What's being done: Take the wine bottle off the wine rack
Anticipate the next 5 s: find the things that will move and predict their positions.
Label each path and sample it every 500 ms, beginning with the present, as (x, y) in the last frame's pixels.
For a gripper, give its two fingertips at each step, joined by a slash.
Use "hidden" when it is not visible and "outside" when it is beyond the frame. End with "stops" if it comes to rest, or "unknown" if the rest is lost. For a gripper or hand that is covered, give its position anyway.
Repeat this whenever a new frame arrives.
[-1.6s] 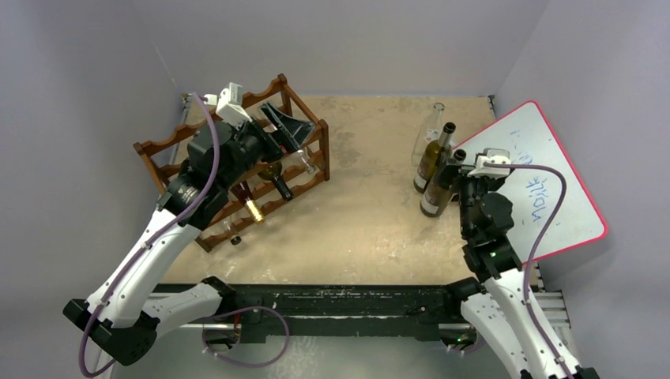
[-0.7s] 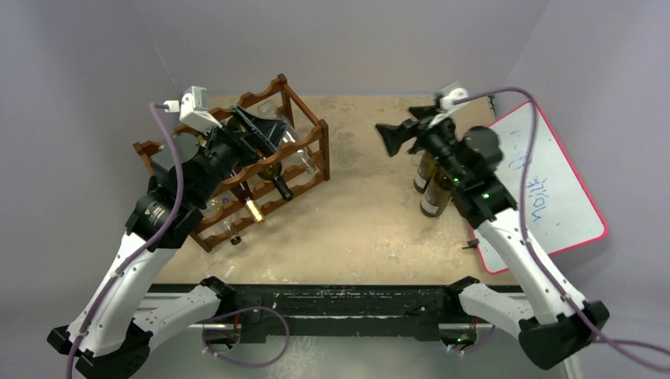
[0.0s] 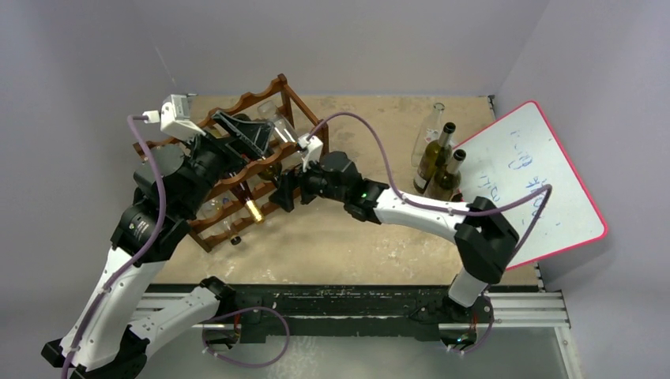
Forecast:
robot's left gripper: (245, 134)/(271, 123) (232, 143)/(259, 132) (216, 153)/(244, 143) (208, 163)/(237, 154) stops
robot's right gripper: (270, 197)/(291, 182) (240, 212)/(260, 198) (240, 208)/(258, 198) (239, 208)/(257, 201) (236, 207)/(252, 201) (237, 206)/(252, 201) (239, 207)/(258, 200) (241, 210)/(255, 203) (237, 209)/(251, 202) (241, 204)/(249, 201) (242, 205)/(250, 202)

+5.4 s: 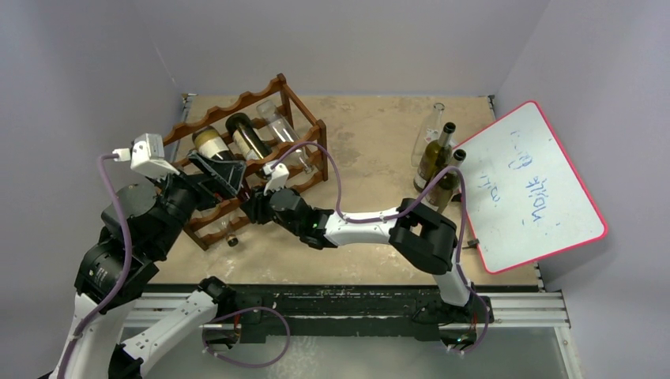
gold-capped wine bottle: (223, 165) (224, 168) (225, 170) (231, 178) (238, 187) (244, 195) (248, 201) (247, 202) (246, 201) (246, 203) (249, 207)
robot's left gripper: (215, 171)/(245, 161) (215, 174)/(250, 161) (209, 175)/(244, 161) (209, 179)/(244, 165) (216, 188)/(250, 174) (234, 214)/(264, 200) (239, 216)/(267, 203) (240, 220)/(267, 205) (244, 212)/(263, 201) (246, 214)/(265, 201) (248, 217)/(267, 205)
robot's right gripper: (242, 206)/(251, 202) (244, 208)/(252, 204) (245, 212)/(254, 208) (248, 215)/(257, 211) (255, 222)/(263, 218) (268, 248)/(276, 242) (272, 249)/(280, 243) (272, 248)/(280, 242) (272, 247)/(280, 241) (259, 245)/(283, 229) (262, 248)/(282, 233)

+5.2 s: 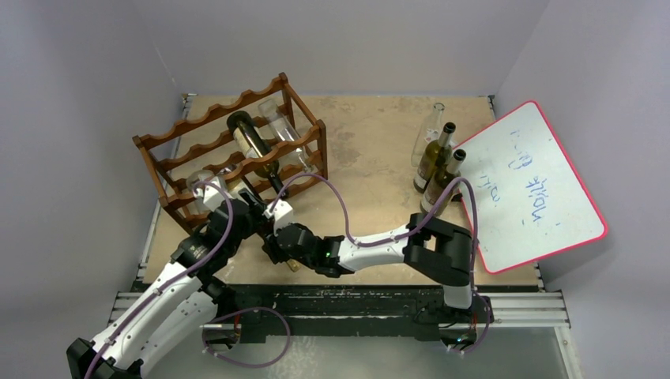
gold-capped wine bottle: (249, 208) (254, 214) (264, 223) (290, 239) (312, 244) (333, 227) (347, 217) (347, 219) (340, 221) (324, 226) (319, 236)
robot's left gripper: (249, 219)/(267, 206) (249, 221)/(270, 207) (240, 211)/(265, 195) (224, 187)/(248, 170) (229, 181)/(254, 166) (285, 173)/(310, 182) (327, 192)/(336, 224) (352, 203)/(355, 235) (357, 210)/(358, 234) (334, 208)/(346, 227) (331, 212)/(345, 229)
robot's right gripper: (265, 244)/(276, 236) (268, 248)/(279, 238) (280, 254)/(291, 244) (303, 267)/(313, 256) (332, 272)/(343, 262) (353, 245)/(364, 238) (358, 233)/(369, 228) (358, 237)/(368, 232) (360, 236)/(370, 230) (362, 190)/(391, 182) (362, 186)/(390, 188)

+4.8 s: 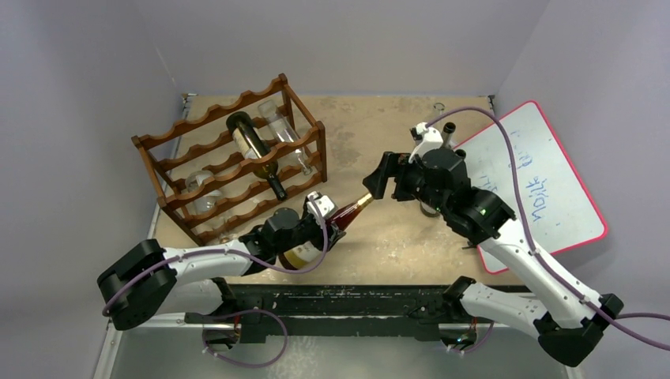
gold-capped wine bottle: (319, 237) (319, 235) (319, 233) (325, 227) (334, 218) (359, 193) (381, 163) (395, 144) (398, 138) stops
robot's left gripper: (332, 213)/(345, 230) (330, 211)/(344, 227) (329, 208)/(343, 224) (327, 208)/(342, 222) (323, 174)/(348, 195) (293, 170)/(324, 183) (275, 174)/(307, 183) (271, 178)/(304, 187) (268, 179)/(302, 188) (274, 170)/(307, 178) (297, 178)/(329, 184)
robot's right gripper: (365, 180)/(394, 178) (352, 182)/(373, 187) (341, 181)/(354, 184) (337, 183)/(344, 184) (345, 174)/(353, 174) (368, 149)/(377, 148) (381, 123)/(391, 122) (401, 101)/(411, 102) (402, 97)/(412, 97) (410, 64)/(445, 68) (388, 125)/(422, 116)

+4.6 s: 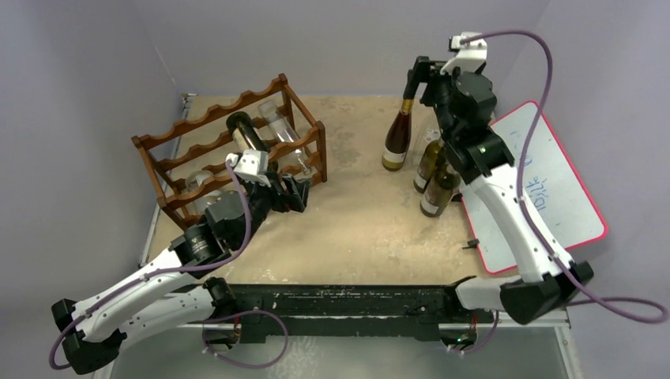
robot's left gripper: (277, 171)/(310, 178) (307, 177)/(339, 184) (303, 163)/(336, 170) (265, 144)/(303, 149) (223, 129)/(262, 126) (213, 142)/(251, 137) (211, 149)/(249, 143) (213, 151)/(251, 145) (213, 152)/(251, 147) (214, 154)/(251, 148) (218, 158)/(255, 152)
robot's right gripper: (410, 71)/(447, 72) (387, 132)/(420, 122) (397, 128)/(431, 120) (362, 135)/(391, 124) (299, 168)/(322, 155) (272, 185)/(293, 172) (266, 190)/(285, 179) (265, 190)/(282, 183) (266, 193)/(281, 187) (268, 190)/(276, 187) (272, 189)/(280, 186)

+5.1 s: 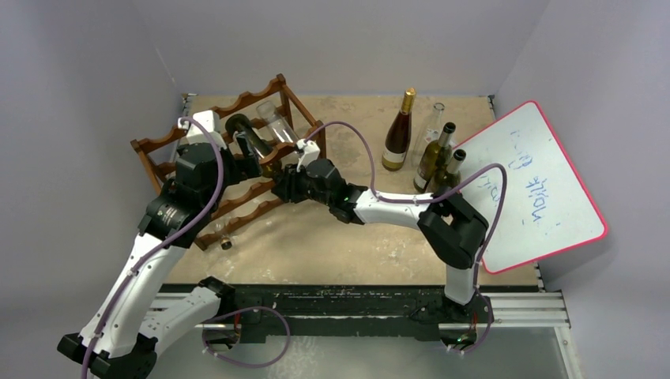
dark green wine bottle: (255, 151) (257, 155) (261, 162) (269, 171) (274, 175) (278, 176) (281, 176) (284, 177) (287, 177) (289, 178) (292, 179)
robot's left gripper: (220, 160)/(256, 153) (226, 166)/(261, 159) (231, 164)/(264, 155) (237, 162)/(270, 154) (247, 167)/(276, 156) (255, 166)/(288, 159) (273, 158)/(301, 172) (294, 184)/(299, 218) (306, 172)/(303, 204) (311, 174)/(306, 200) (318, 177)/(311, 201)
robot's right gripper: (272, 190)/(280, 187) (273, 197)/(281, 194) (278, 199)/(285, 196) (289, 210)/(296, 207) (297, 216)/(304, 212) (301, 214)/(308, 210) (302, 213)/(309, 209) (312, 213)/(318, 209) (315, 218)/(320, 213) (318, 216)/(324, 211) (324, 217)/(329, 212)

